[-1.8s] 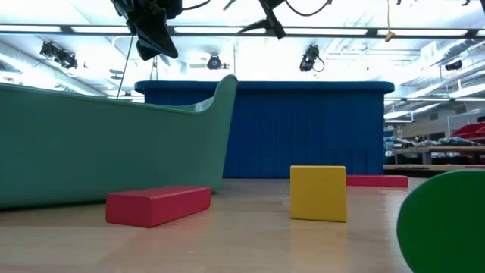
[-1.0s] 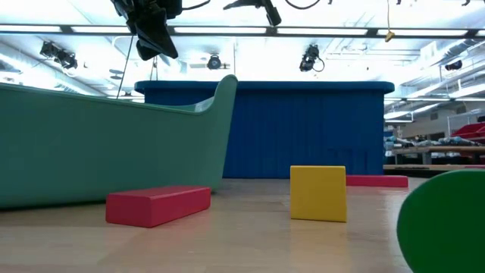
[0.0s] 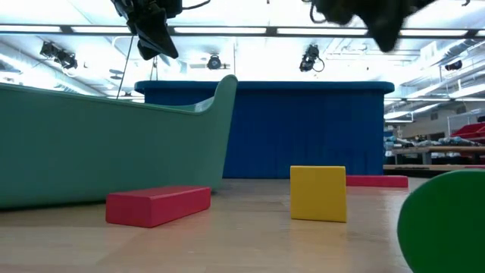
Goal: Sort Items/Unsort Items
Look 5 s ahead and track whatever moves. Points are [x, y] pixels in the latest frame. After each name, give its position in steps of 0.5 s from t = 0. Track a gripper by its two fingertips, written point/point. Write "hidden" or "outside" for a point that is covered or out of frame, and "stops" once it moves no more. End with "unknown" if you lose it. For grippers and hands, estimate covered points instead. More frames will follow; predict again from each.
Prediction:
yellow block: hidden hidden hidden hidden hidden hidden hidden hidden [480, 185] [465, 170] [353, 80]
thick red block: [483, 180] [483, 180] [483, 180] [483, 180] [483, 180] [432, 180] [419, 180] [419, 180] [419, 180] [411, 180] [409, 179]
robot's right gripper: [390, 50]/[394, 51] outside outside outside outside outside outside outside/[468, 153] outside outside/[477, 168] [396, 50]/[385, 65]

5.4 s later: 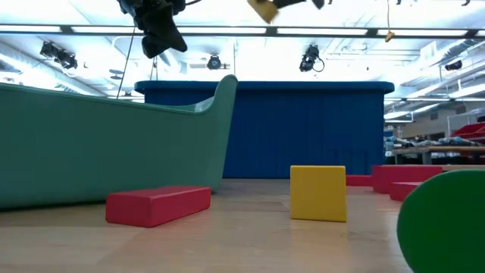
yellow block: [263, 8] [234, 42] hidden hidden hidden hidden hidden hidden hidden hidden hidden
robot's left gripper: [186, 48]/[186, 48] [187, 47]/[187, 47] [197, 54]/[197, 54] [201, 55]/[201, 55] [203, 48]/[203, 48] [203, 45]/[203, 45] [202, 43]/[202, 43] [201, 43]/[201, 43] [187, 53]/[186, 49] [176, 62]/[171, 49] [178, 64]/[174, 51]
robot's right gripper: [260, 2]/[266, 10] [231, 36]/[238, 43] [218, 40]/[233, 58] [215, 21]/[227, 36] [209, 0]/[212, 6] outside outside outside outside [333, 59]/[344, 101] [322, 159]/[329, 177]

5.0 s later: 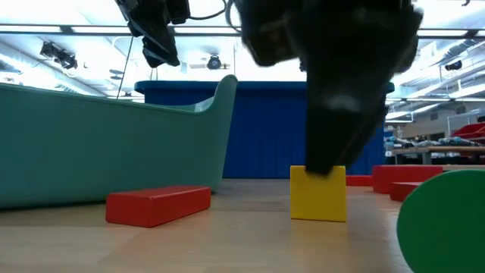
yellow block: [318, 193] [302, 169] [257, 62] [239, 10] [224, 36] hidden hidden hidden hidden hidden hidden
robot's left gripper: [178, 64]/[174, 51] [178, 65]/[174, 52] [180, 58]/[176, 45] outside outside [183, 4]/outside [183, 4]/outside [185, 10]/[185, 0] stops
robot's right gripper: [322, 159]/[329, 177] [312, 170]/[318, 179] [246, 43]/[256, 57] [240, 14]/[248, 22] [221, 40]/[229, 43] [227, 61]/[241, 68] [242, 47]/[252, 56] [273, 17]/[274, 26] [291, 24]/[291, 31] [271, 68]/[272, 68] [350, 105]/[350, 105]

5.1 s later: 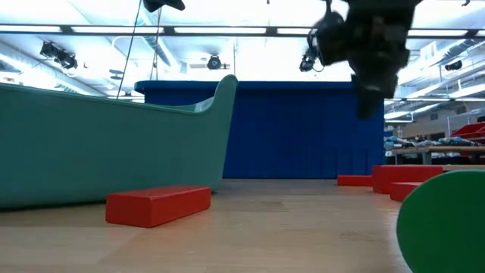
long flat red block: [373, 180] [372, 180] [372, 180] [366, 180] [363, 180] [319, 108] [275, 36] hidden hidden hidden hidden
robot's left gripper: [184, 9]/outside [194, 4]/outside stops
robot's right gripper: [363, 115]/[363, 117] [366, 148]/[364, 152] [380, 175]/[377, 178] [370, 175]/[369, 176] [375, 185]/[372, 184] [335, 132]/[334, 139] [281, 33]/[286, 36] [298, 63]/[310, 66] [291, 52]/[299, 60] [344, 30]/[338, 50] [434, 119]/[411, 133]

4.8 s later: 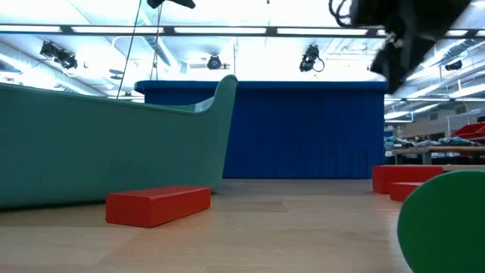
thick red block: [407, 179] [405, 180] [387, 142] [327, 63] [294, 43] hidden hidden hidden hidden hidden hidden
robot's right gripper: [408, 69]/[391, 93] [437, 167]/[411, 172] [433, 175]/[420, 177] [320, 64]/[322, 67] [291, 38]/[297, 39] [287, 69]/[303, 74] [303, 33]/[309, 46] [369, 25]/[358, 51] [471, 107]/[421, 129] [451, 139]/[406, 152] [483, 203]/[429, 199]

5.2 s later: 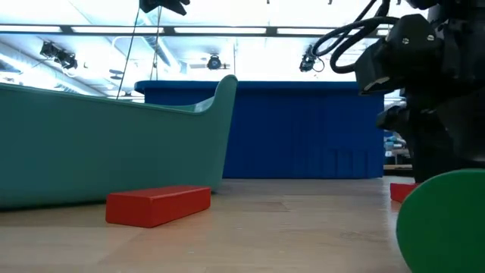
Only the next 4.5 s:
flat red block: [426, 194] [358, 96] [293, 49] hidden hidden hidden hidden hidden hidden hidden
robot's left gripper: [186, 14]/[189, 4] [185, 14]/[187, 4] [202, 6]/[203, 3] [237, 28]/[238, 28] [241, 35]/[241, 34] [243, 31]/[243, 31] [245, 26]/[245, 26] [245, 23]/[245, 22] [242, 24]/[242, 23] [241, 25]/[241, 25]
robot's right gripper: [463, 202]/[433, 199] [363, 96]/[359, 103] [291, 52]/[296, 52] [308, 96]/[313, 97] [308, 97]/[321, 99] [314, 51]/[321, 55] outside outside outside outside

